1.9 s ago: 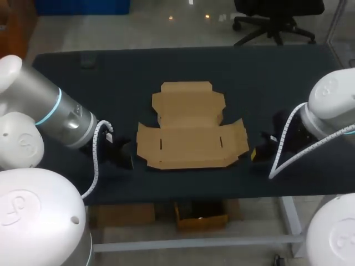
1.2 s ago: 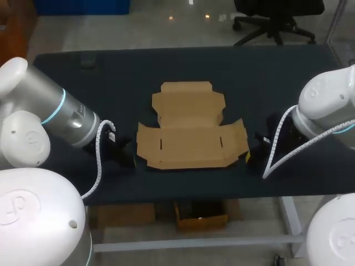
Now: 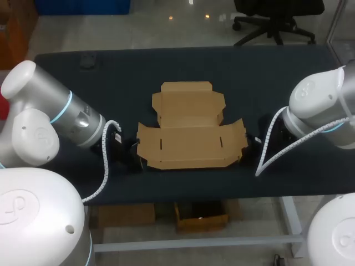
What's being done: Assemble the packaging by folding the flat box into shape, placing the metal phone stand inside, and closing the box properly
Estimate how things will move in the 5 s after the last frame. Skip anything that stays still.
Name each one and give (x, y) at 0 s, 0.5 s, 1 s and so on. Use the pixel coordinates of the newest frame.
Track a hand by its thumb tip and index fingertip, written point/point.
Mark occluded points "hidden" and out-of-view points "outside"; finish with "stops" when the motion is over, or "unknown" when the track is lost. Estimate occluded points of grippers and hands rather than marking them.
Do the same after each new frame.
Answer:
red and black hockey stick: (2, 106) (3, 104) (3, 101) (5, 97) (6, 96) (6, 96) (7, 93) (13, 63) (14, 58) (11, 62) (10, 56)
robot's left gripper: (139, 166) (142, 166) (144, 165) (144, 163) (144, 162) (143, 164) (145, 163) (149, 160) (152, 158) (154, 157) (158, 158)
robot's right gripper: (244, 160) (242, 160) (239, 159) (237, 160) (236, 160) (236, 158) (235, 158) (234, 159) (232, 159) (230, 159) (228, 158)

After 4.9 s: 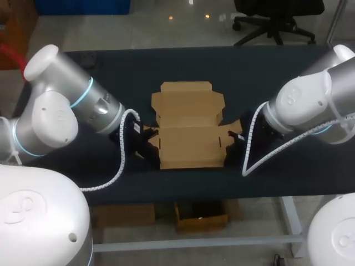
red and black hockey stick: (10, 55) (11, 56) (11, 60) (10, 66) (17, 53) (25, 57) (80, 32) hidden hidden (128, 7) (144, 11)
human hand: outside outside outside outside outside outside outside outside (128, 3)/(122, 9) (144, 1)/(137, 6) (149, 7)/(145, 12)
robot's left gripper: (157, 158) (160, 159) (162, 160) (163, 161) (164, 162) (166, 164) (165, 166) (163, 161) (156, 152) (149, 143) (144, 135)
robot's right gripper: (228, 159) (227, 158) (229, 158) (226, 159) (223, 162) (222, 164) (221, 165) (229, 160) (243, 155) (259, 147) (270, 137)

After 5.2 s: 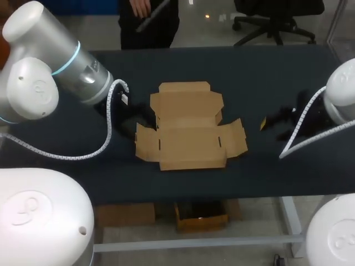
red and black hockey stick: (154, 14) (202, 22) (214, 23) (217, 23) (218, 23) (219, 23) (219, 23) (220, 23) (214, 22) (214, 18) (212, 16)
human hand: (150, 11)/(146, 17) (118, 13)/(115, 21) outside outside outside outside outside outside outside outside outside
robot's left gripper: (142, 130) (135, 119) (135, 118) (140, 113) (136, 103) (136, 94) (132, 91) (133, 88) (137, 85) stops
robot's right gripper: (274, 132) (278, 122) (278, 122) (279, 117) (271, 105) (255, 101) (247, 101) (246, 100) (238, 97) (231, 98) (225, 98)

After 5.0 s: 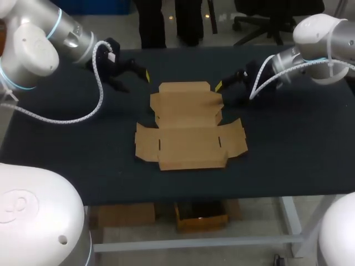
brown cardboard box: (190, 129) (190, 129) (190, 129) (188, 126) (187, 118) (185, 114) (184, 112) (183, 108) (181, 104) (180, 101) (179, 98)
robot's left gripper: (135, 83) (133, 84) (132, 85) (130, 86) (131, 84) (130, 86) (131, 83) (140, 81) (147, 76) (157, 76) (161, 74)
robot's right gripper: (225, 98) (222, 100) (219, 103) (219, 100) (219, 90) (220, 88) (219, 85) (217, 83) (215, 79) (215, 75) (214, 73)

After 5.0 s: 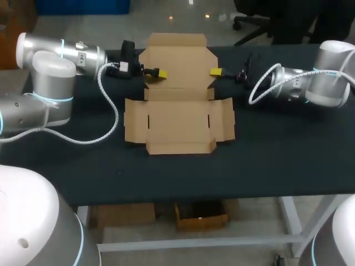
brown cardboard box: (179, 98) (179, 97) (179, 97) (179, 96) (180, 94) (182, 88) (185, 77) (187, 70) stops
robot's left gripper: (161, 74) (163, 74) (161, 74) (161, 74) (161, 73) (163, 67) (167, 54) (170, 48) stops
robot's right gripper: (214, 73) (214, 72) (214, 72) (214, 72) (216, 71) (227, 71) (232, 76) (237, 82) (239, 88) (238, 88) (236, 92)

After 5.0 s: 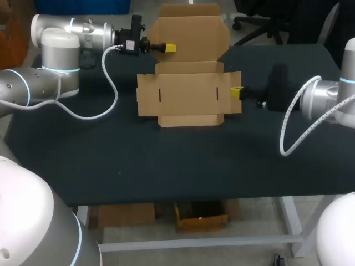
robot's left gripper: (172, 46) (171, 46) (172, 46) (173, 47) (173, 50) (173, 54) stops
robot's right gripper: (236, 92) (235, 114) (226, 119) (218, 125) (216, 124) (211, 123) (202, 130) (201, 131) (193, 129) (189, 125) (191, 125)

